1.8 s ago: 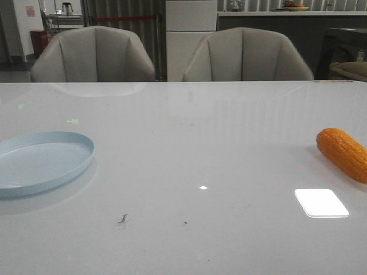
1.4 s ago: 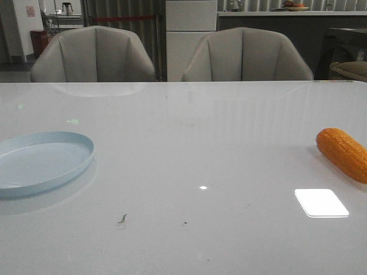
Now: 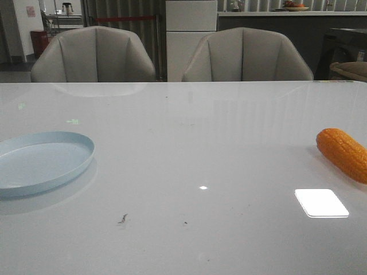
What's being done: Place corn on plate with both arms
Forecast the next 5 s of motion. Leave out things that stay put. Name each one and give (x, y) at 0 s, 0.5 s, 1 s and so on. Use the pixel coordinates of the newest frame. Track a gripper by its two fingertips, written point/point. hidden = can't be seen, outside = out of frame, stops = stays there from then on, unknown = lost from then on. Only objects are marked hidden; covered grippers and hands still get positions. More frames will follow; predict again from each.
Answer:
light blue plate: (30, 164) (30, 164) (30, 164) (30, 164) (30, 164) (23, 162) (68, 105) (123, 57) (193, 104) (202, 162) (198, 165)
robot's left gripper: outside outside outside outside outside outside outside (74, 61)/(79, 58) (153, 115)/(159, 112) (152, 162)/(158, 160) (147, 143)/(166, 139)

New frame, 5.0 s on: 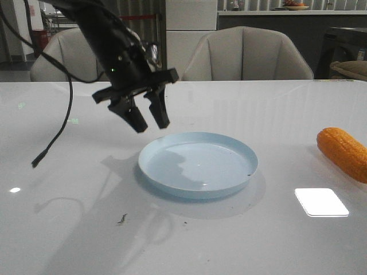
orange corn cob: (348, 156) (348, 156) (348, 156) (348, 156) (348, 156) (337, 142) (320, 119) (297, 107) (252, 128) (208, 149) (201, 152)
robot's left gripper: (148, 137)/(166, 133) outside outside outside outside outside stops
robot's right gripper: outside outside outside outside (358, 76)/outside (329, 145)/(366, 144) (330, 163)/(360, 162) (253, 90)/(278, 88) (176, 122)/(199, 114) (179, 165)/(203, 156) (176, 152)/(201, 143)

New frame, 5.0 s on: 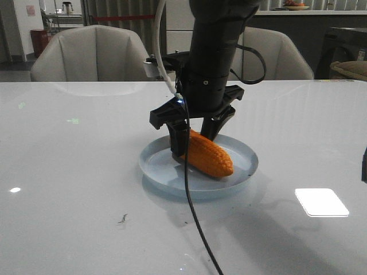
robot's right gripper: (176, 153)/(201, 144) (180, 58)/(208, 53) outside outside outside stops

